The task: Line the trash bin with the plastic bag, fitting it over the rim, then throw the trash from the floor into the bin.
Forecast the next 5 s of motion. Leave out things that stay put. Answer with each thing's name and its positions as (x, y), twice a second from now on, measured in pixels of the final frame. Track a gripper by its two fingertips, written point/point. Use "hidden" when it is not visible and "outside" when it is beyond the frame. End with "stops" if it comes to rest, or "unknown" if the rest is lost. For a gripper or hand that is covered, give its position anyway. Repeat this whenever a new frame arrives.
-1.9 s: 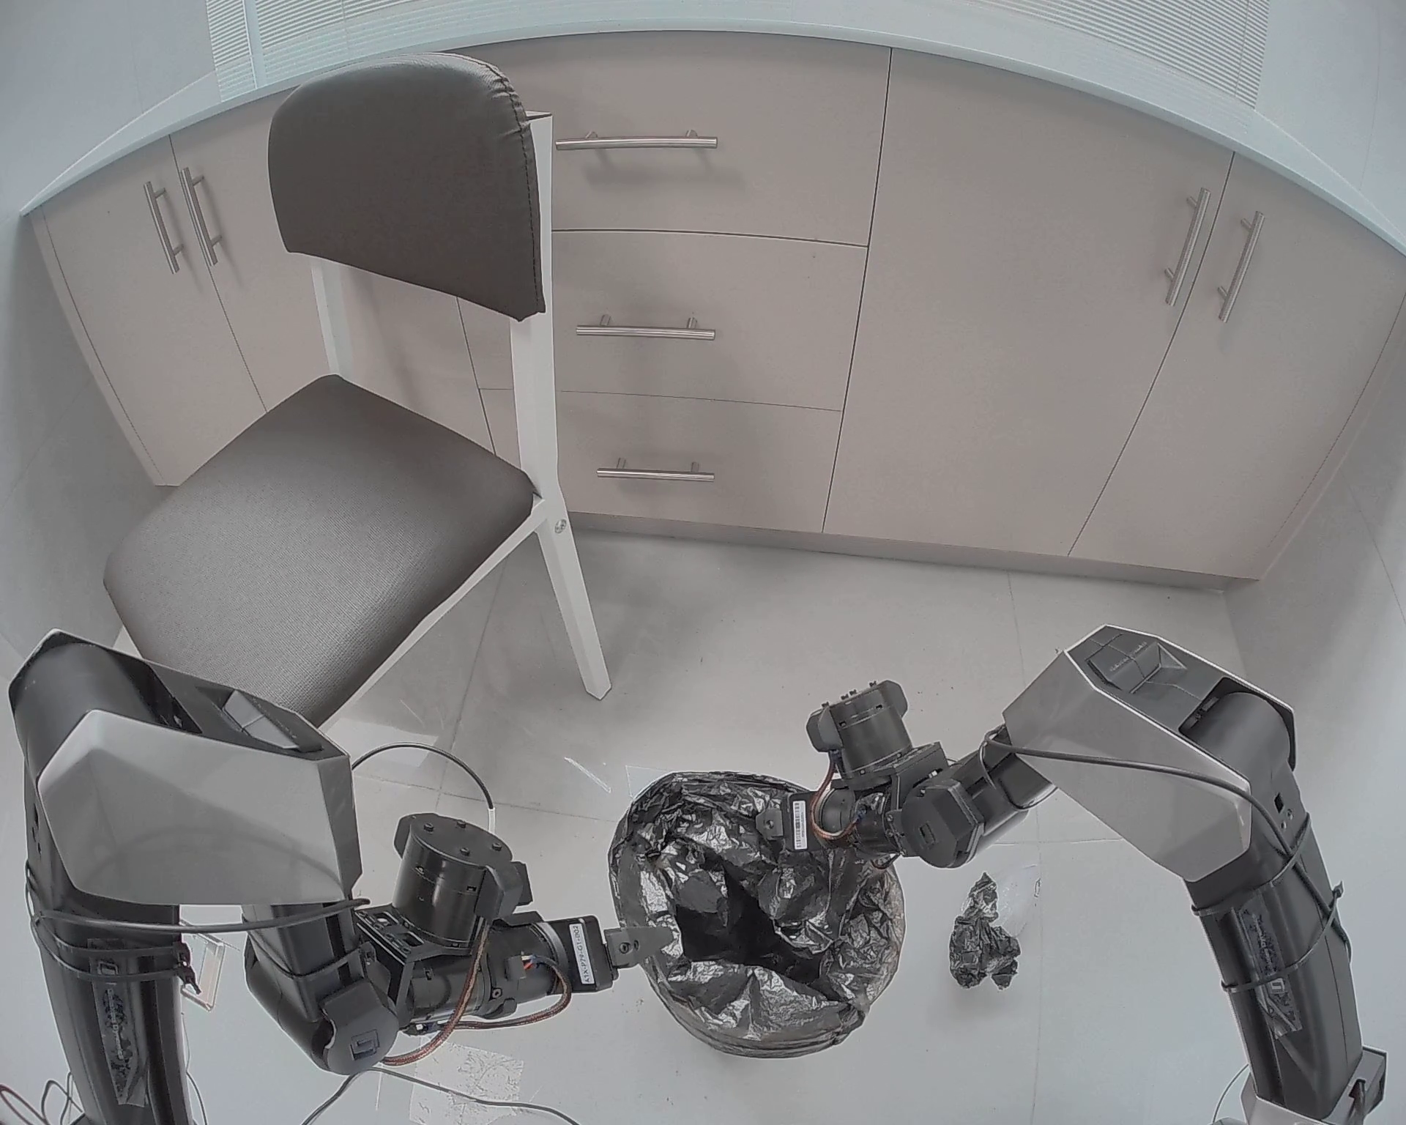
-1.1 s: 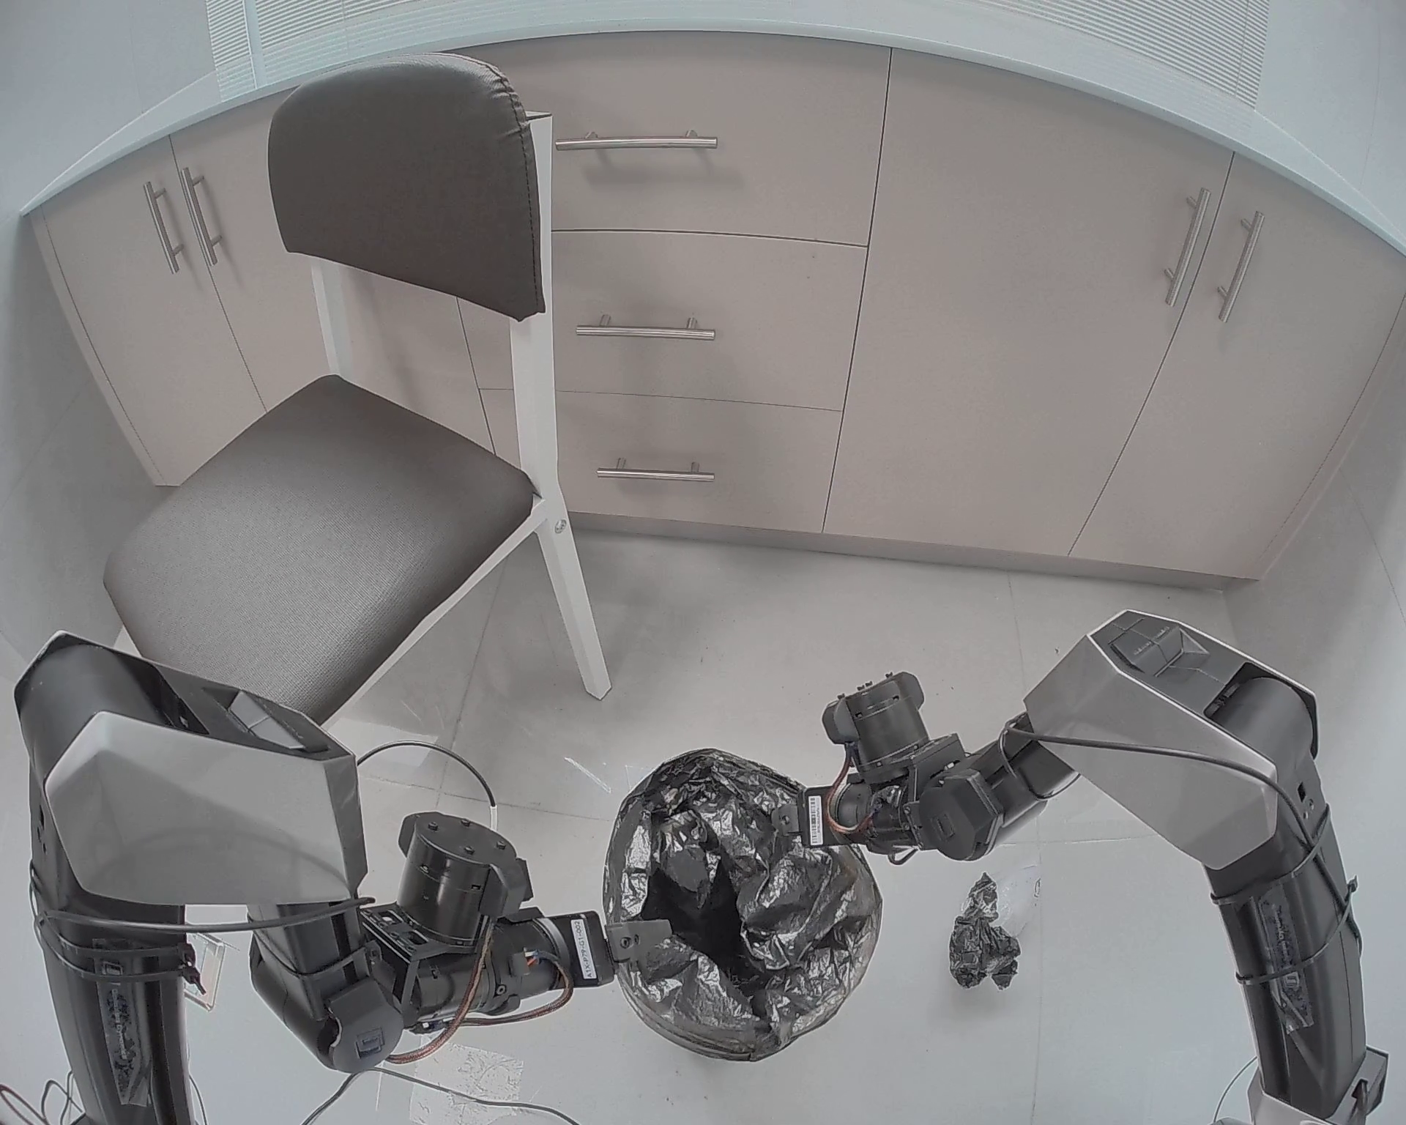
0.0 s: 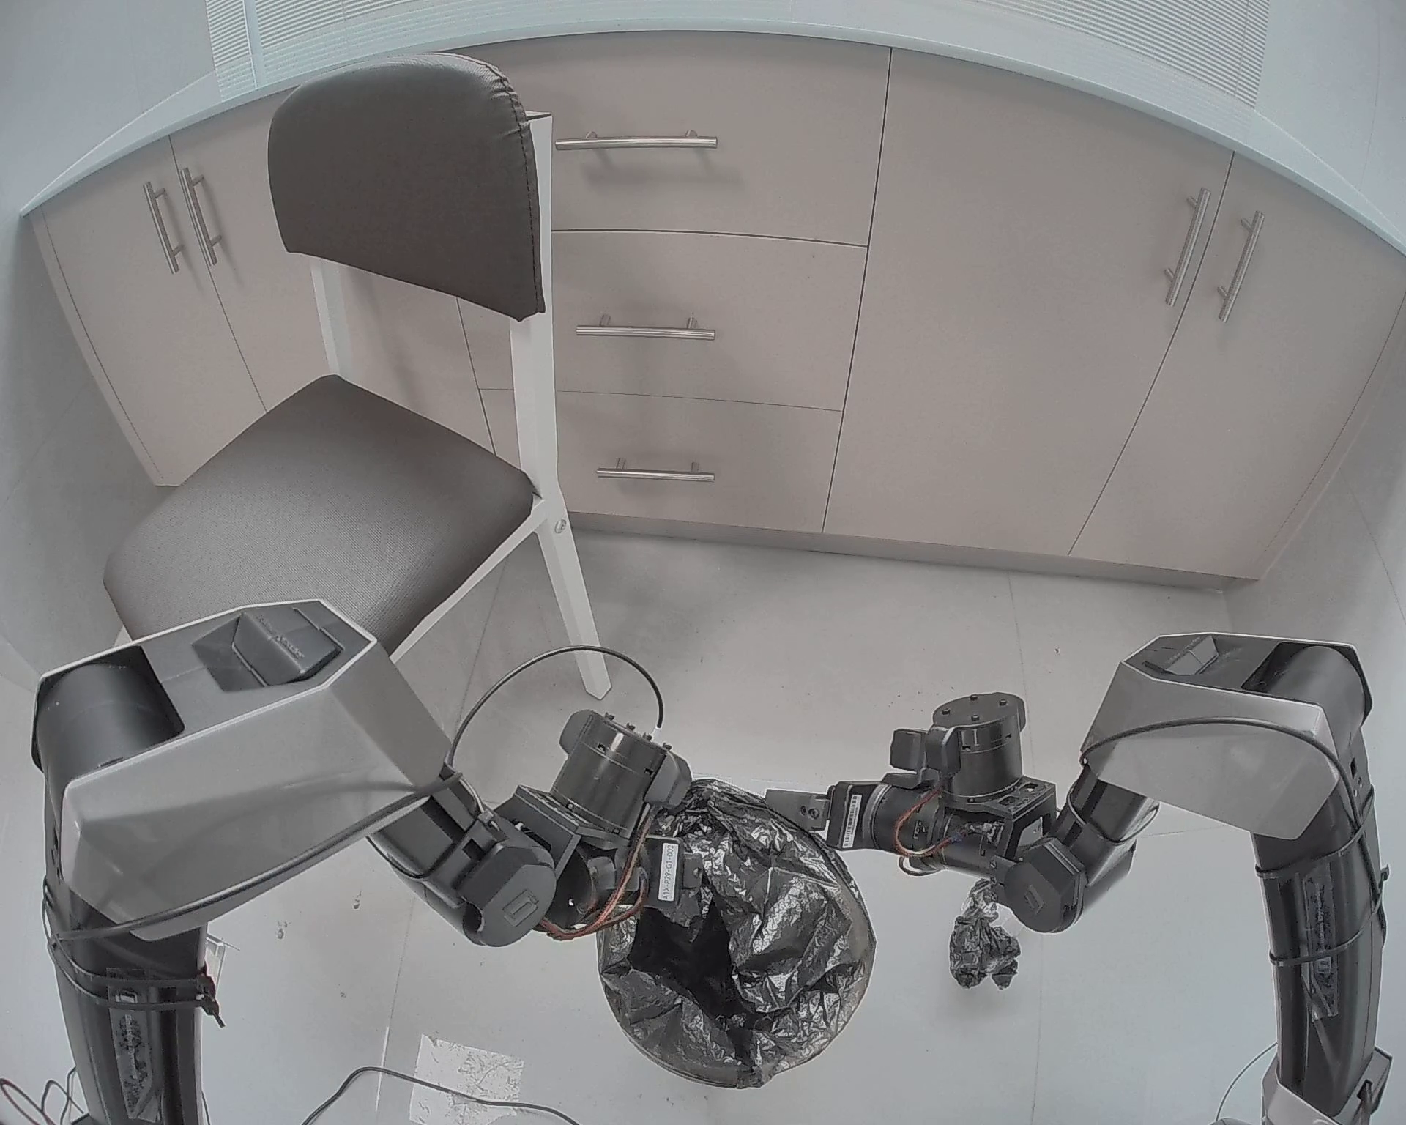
robot's left gripper: (578, 850)/(691, 862) (555, 865)/(661, 890) (516, 855)/(617, 883) (521, 853)/(622, 879) (555, 835)/(664, 850) (562, 808)/(669, 815) (555, 799)/(657, 804) (554, 785)/(654, 787) (548, 781)/(645, 782) (547, 809)/(643, 818) (552, 825)/(650, 838)

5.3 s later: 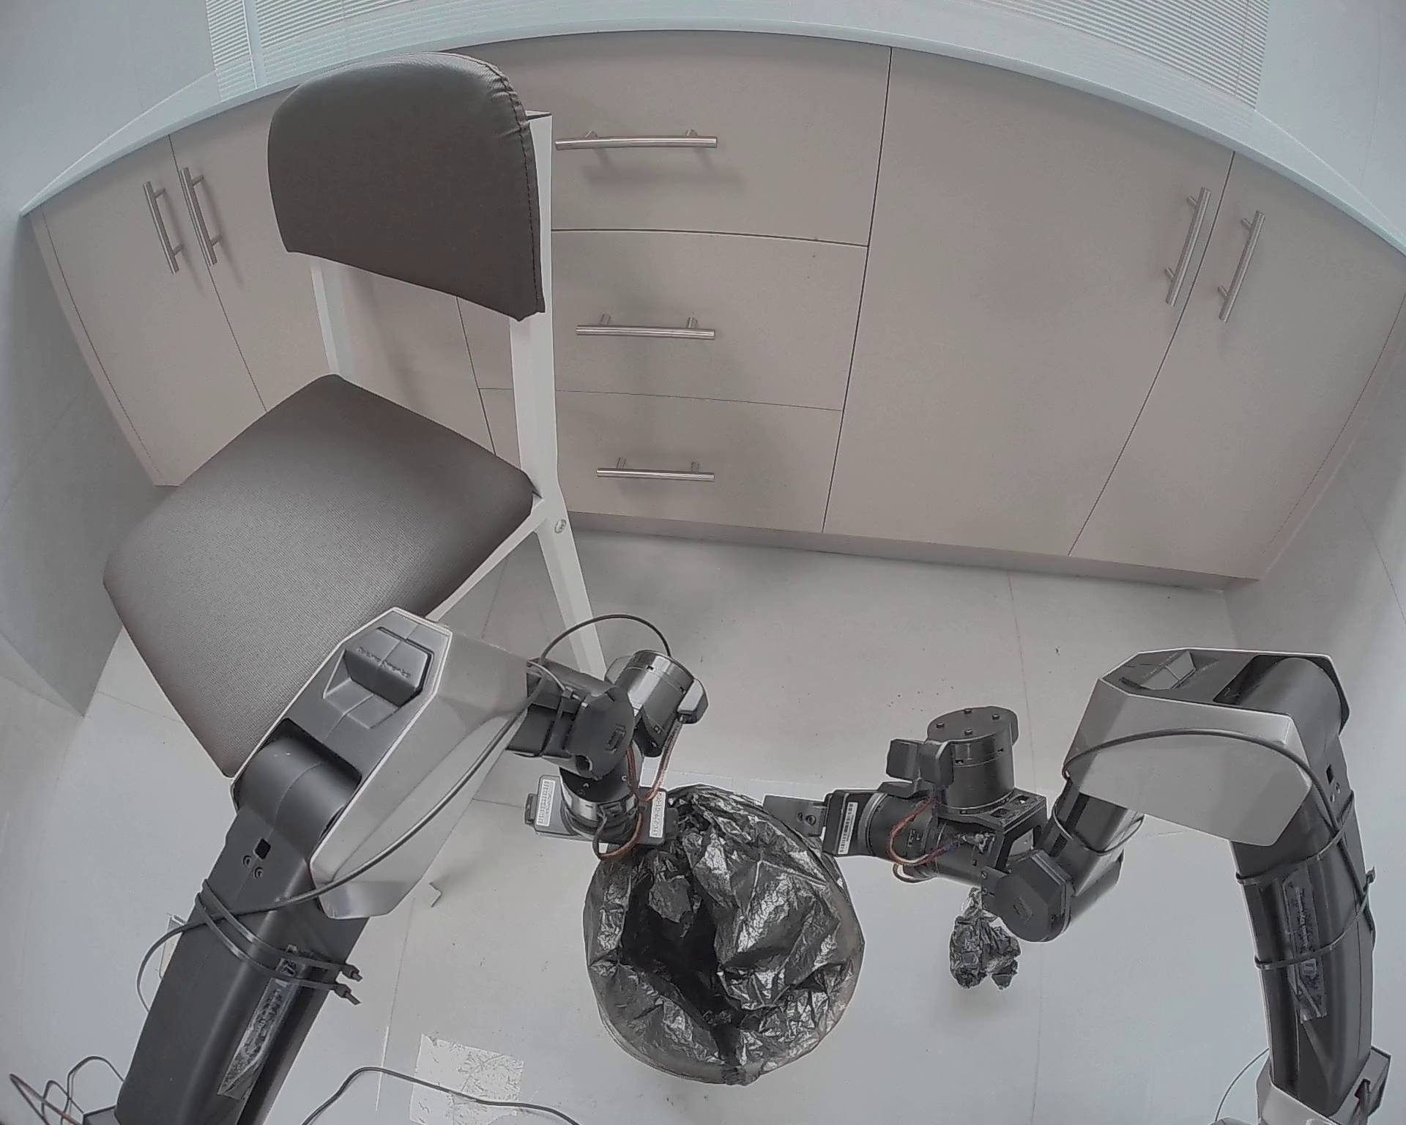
robot's left gripper: (554, 829)/(654, 839) (581, 844)/(684, 837) stops
robot's right gripper: (770, 797)/(848, 796) (777, 809)/(860, 810) (785, 806)/(871, 811) (787, 804)/(874, 813) (788, 809)/(876, 817) (799, 809)/(888, 818) (799, 805)/(887, 818) (805, 812)/(896, 823) stops

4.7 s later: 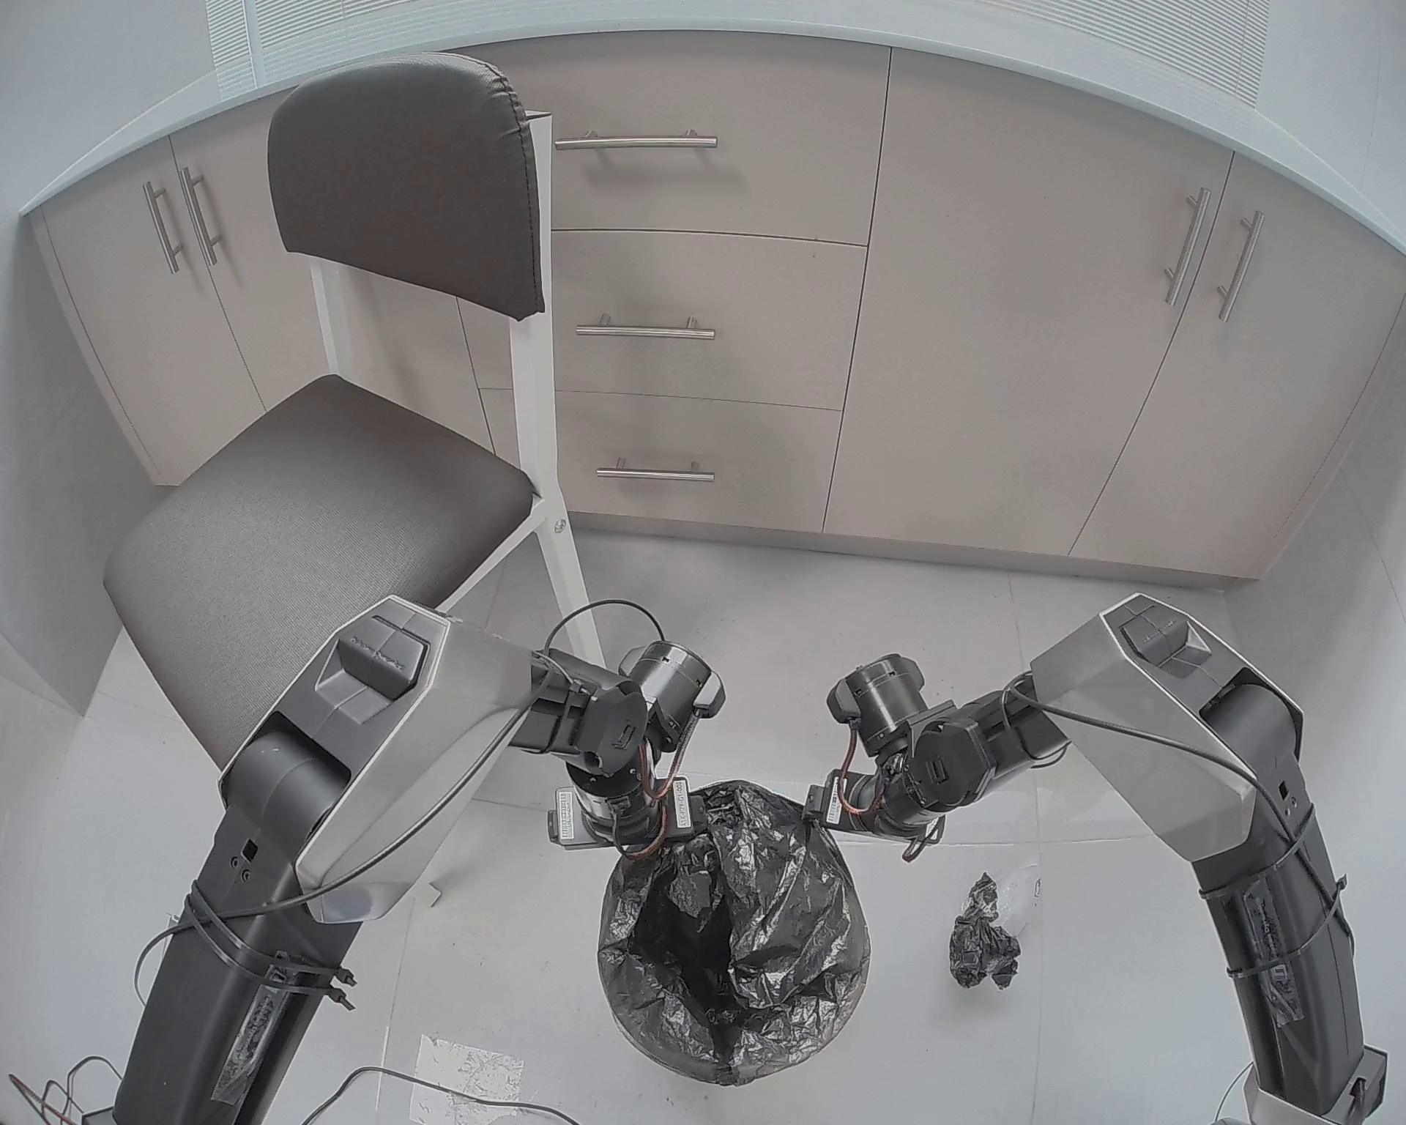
black plastic bin liner: (736, 932) (736, 932) (736, 932) (751, 927) (751, 927) (762, 922) (759, 933) stops
round trash bin: (736, 936) (736, 936) (736, 936) (751, 932) stops
robot's left gripper: (583, 844)/(685, 835) (583, 844)/(685, 835) (583, 844)/(685, 834) (583, 844)/(685, 834) (583, 844)/(685, 834) (583, 844)/(685, 834) (583, 844)/(686, 834) (599, 825)/(701, 813) (623, 819)/(731, 824) (619, 833)/(722, 854) (618, 842)/(717, 867)
robot's right gripper: (812, 812)/(903, 829) (811, 802)/(901, 823) (791, 831)/(877, 836) (813, 849)/(904, 846) (818, 861)/(910, 857) (807, 843)/(897, 840) (794, 840)/(881, 832) stops

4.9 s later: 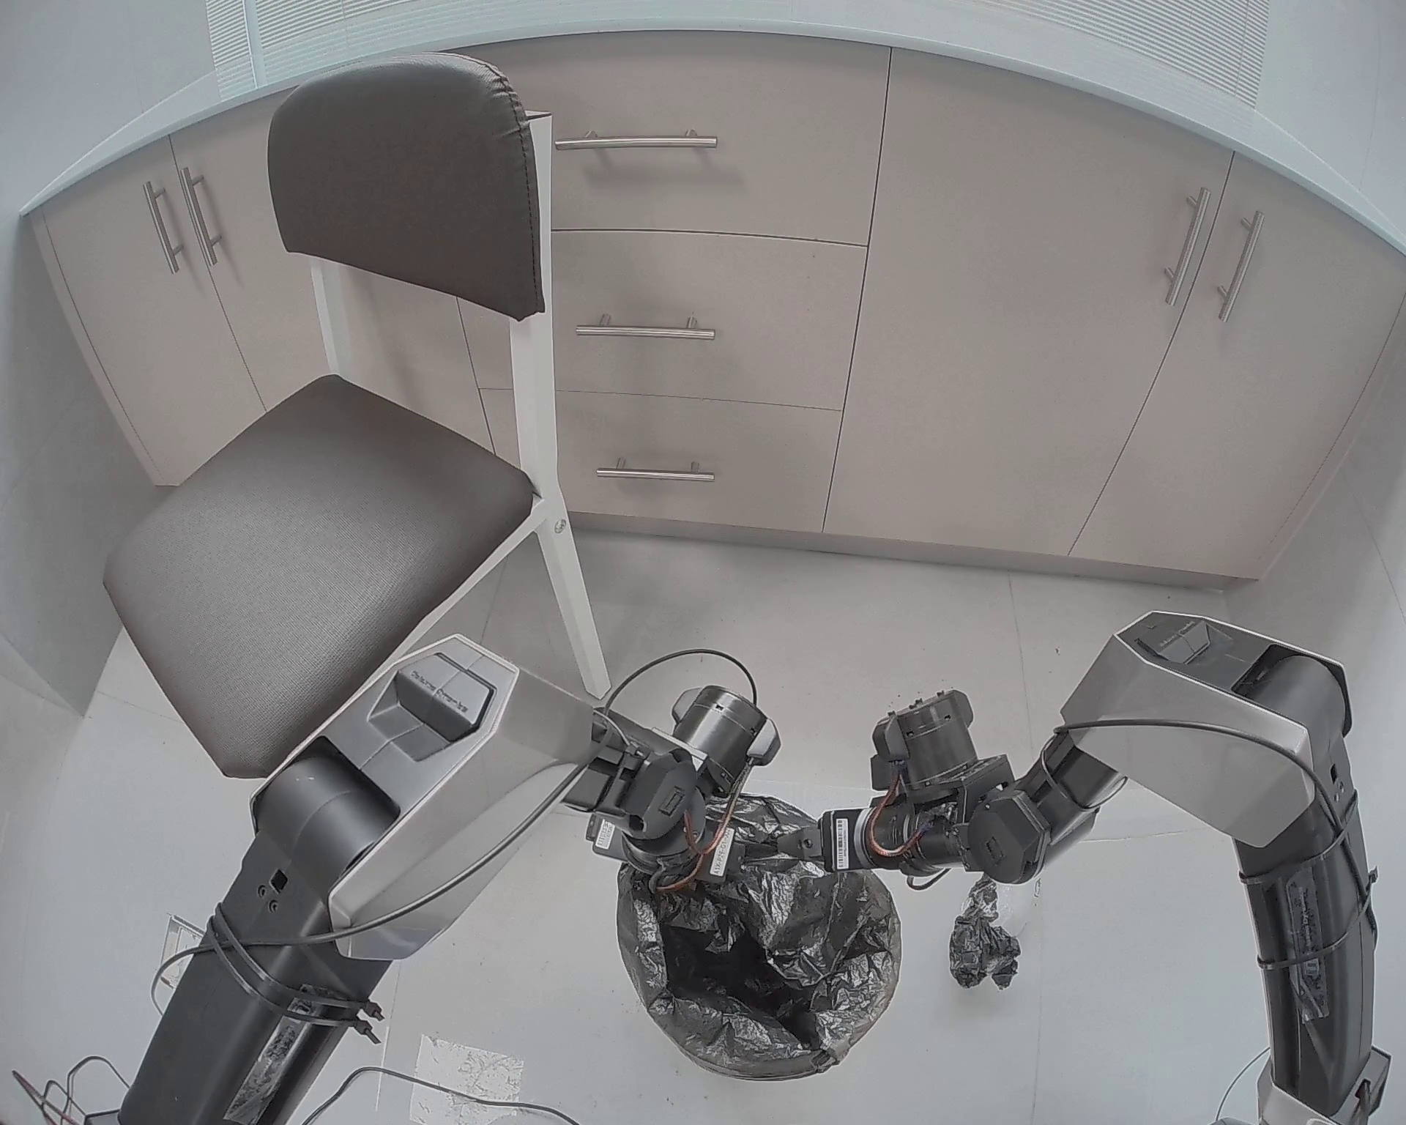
robot's left gripper: (618, 840)/(717, 864) (617, 845)/(716, 871) (618, 845)/(717, 870) (617, 846)/(717, 870) (617, 846)/(717, 869) (621, 854)/(723, 877) (655, 899)/(766, 911) (698, 919)/(831, 914) (549, 807)/(700, 770) (248, 751)/(364, 686) outside/(57, 708)
robot's right gripper: (785, 840)/(872, 834) (796, 837)/(884, 830) (804, 844)/(894, 836) (810, 887)/(896, 859) (818, 883)/(905, 859) (813, 866)/(903, 848) (797, 890)/(884, 874) (794, 852)/(879, 845) (881, 680)/(966, 712) (975, 590)/(1062, 625) (975, 560)/(1062, 594)

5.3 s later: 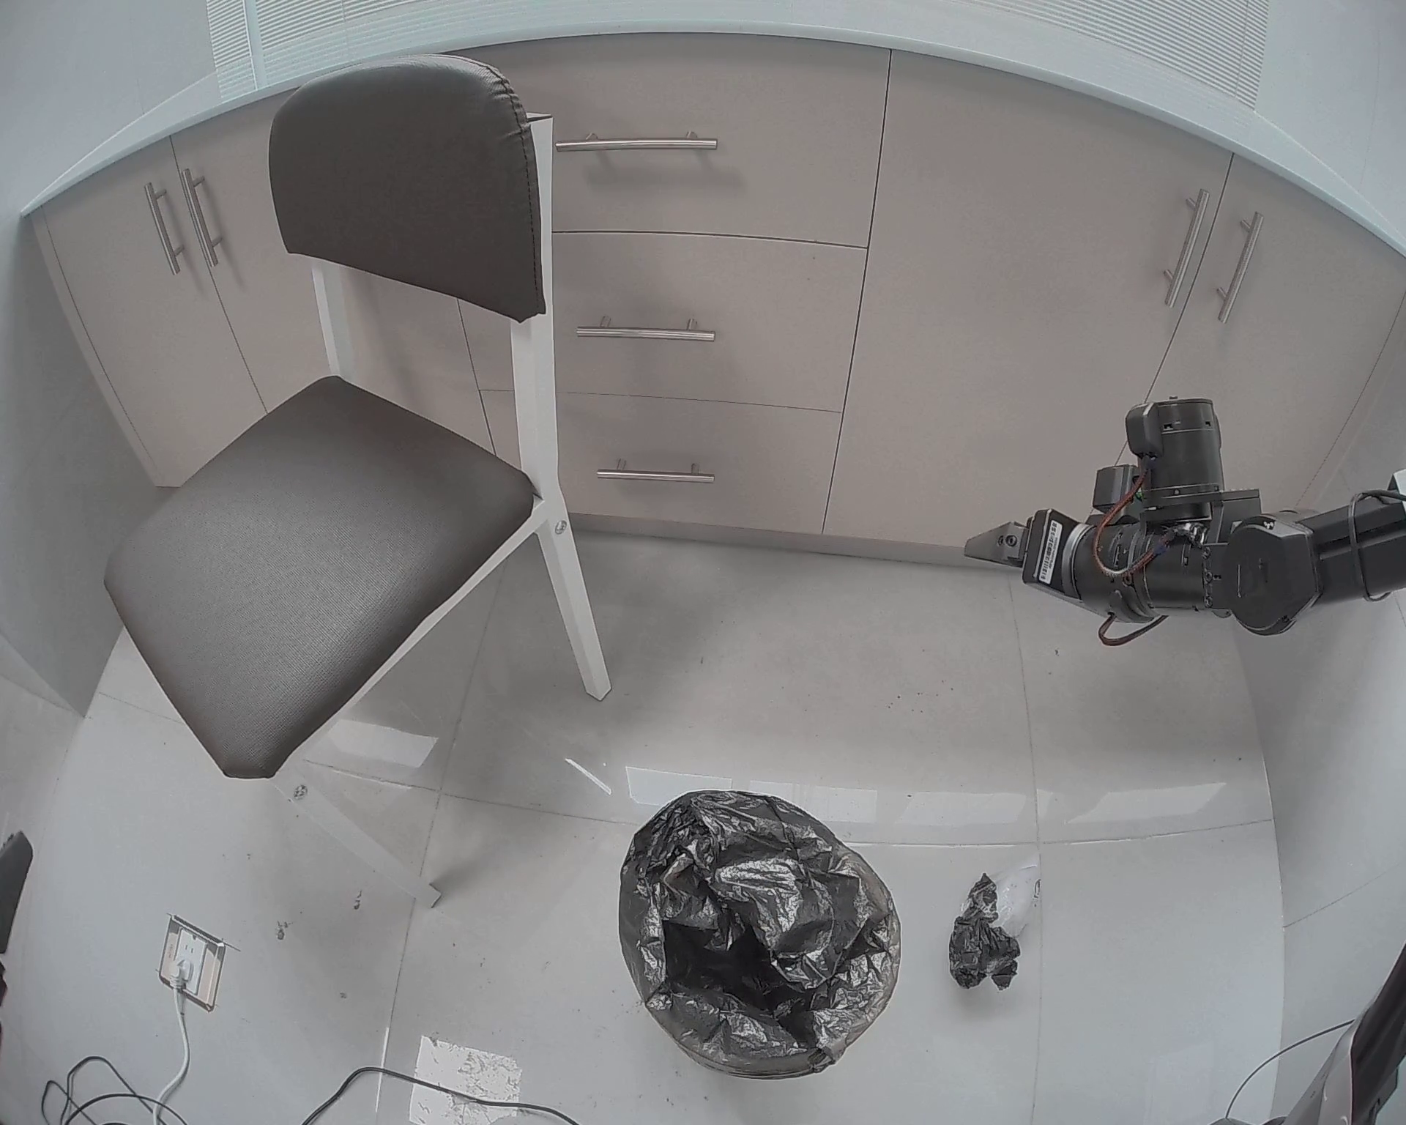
robot's left gripper: outside/(26, 839) outside/(61, 899) (65, 936)/(164, 987) (60, 948)/(160, 991) (70, 943)/(170, 995) (71, 945)/(170, 995) (69, 945)/(167, 994) stops
robot's right gripper: (972, 547)/(1057, 582) (964, 504)/(1044, 543) (963, 500)/(1040, 539) (963, 505)/(1039, 543) (977, 492)/(1051, 531) (981, 521)/(1052, 555) (962, 577)/(1033, 602) (959, 684)/(1029, 700) (973, 805)/(1043, 816) (973, 836)/(1042, 843) (975, 869)/(1046, 867)

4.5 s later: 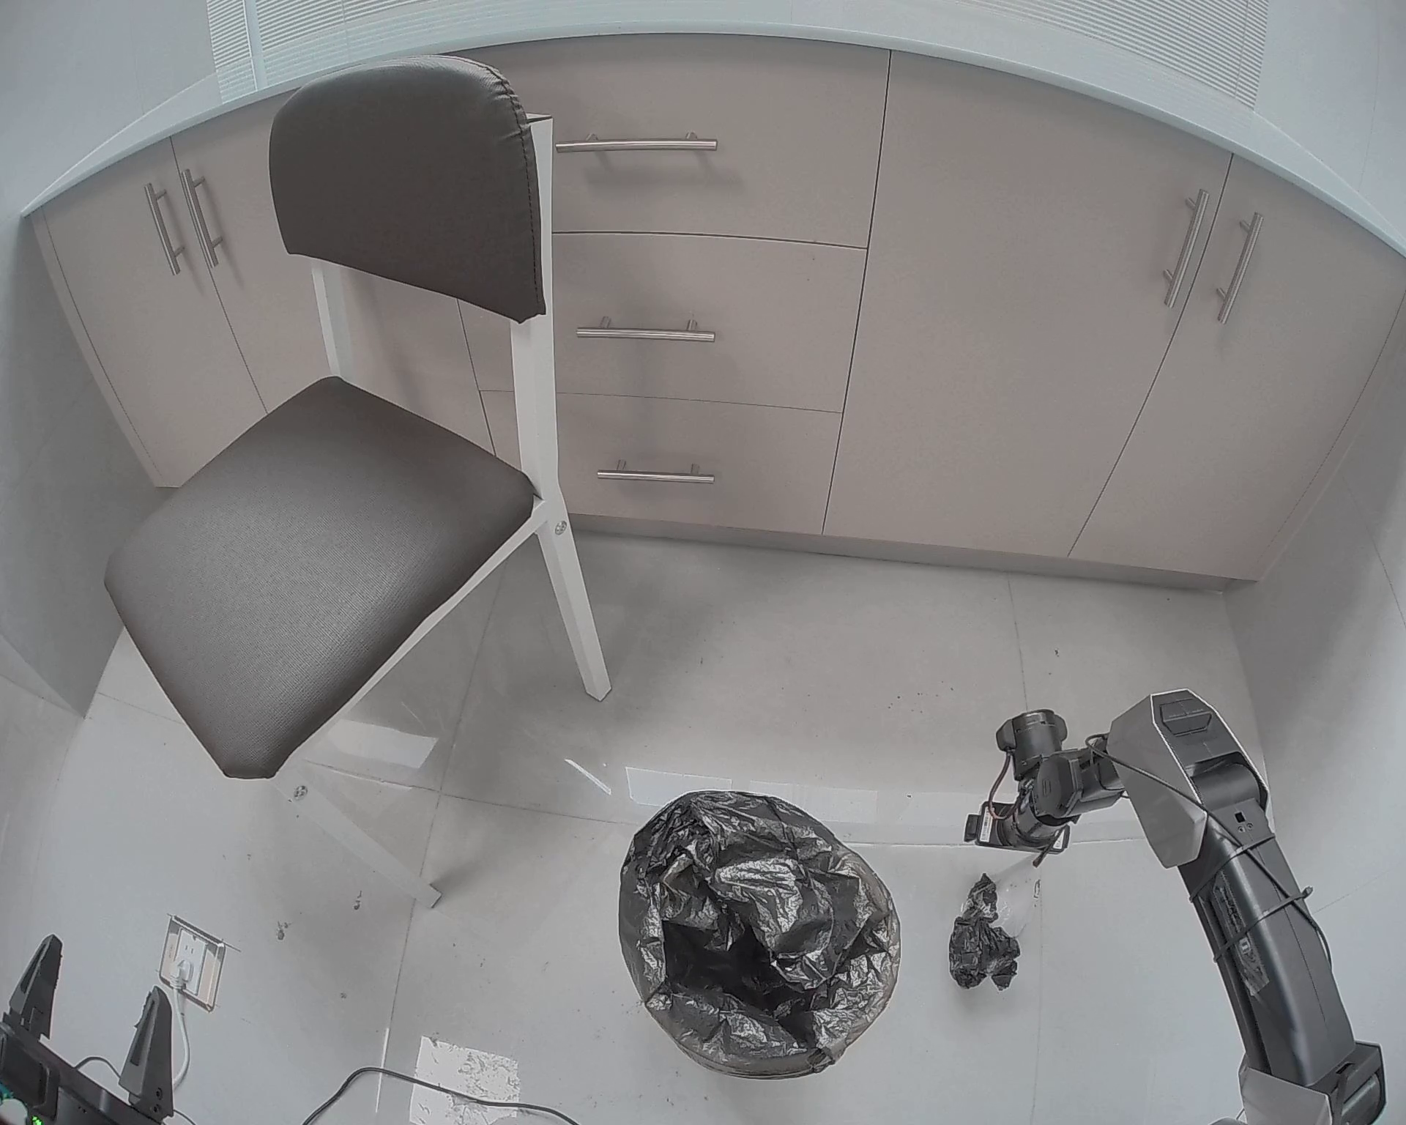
crumpled black and white plastic trash: (991, 927) (991, 927) (991, 927) (1003, 934) (1021, 947) (1024, 932) (1035, 883) (1083, 879) (1080, 892) (994, 879) (922, 901)
robot's right gripper: (973, 836)/(1042, 843) (975, 869)/(1046, 867) (975, 874)/(1047, 867) (978, 879)/(1044, 870) (1007, 885)/(1011, 884) (1001, 880)/(1005, 879) (1018, 813)/(1023, 812) (1064, 814)/(1069, 812) (1036, 829)/(1041, 827) (942, 785)/(948, 783) (856, 790)/(863, 788)

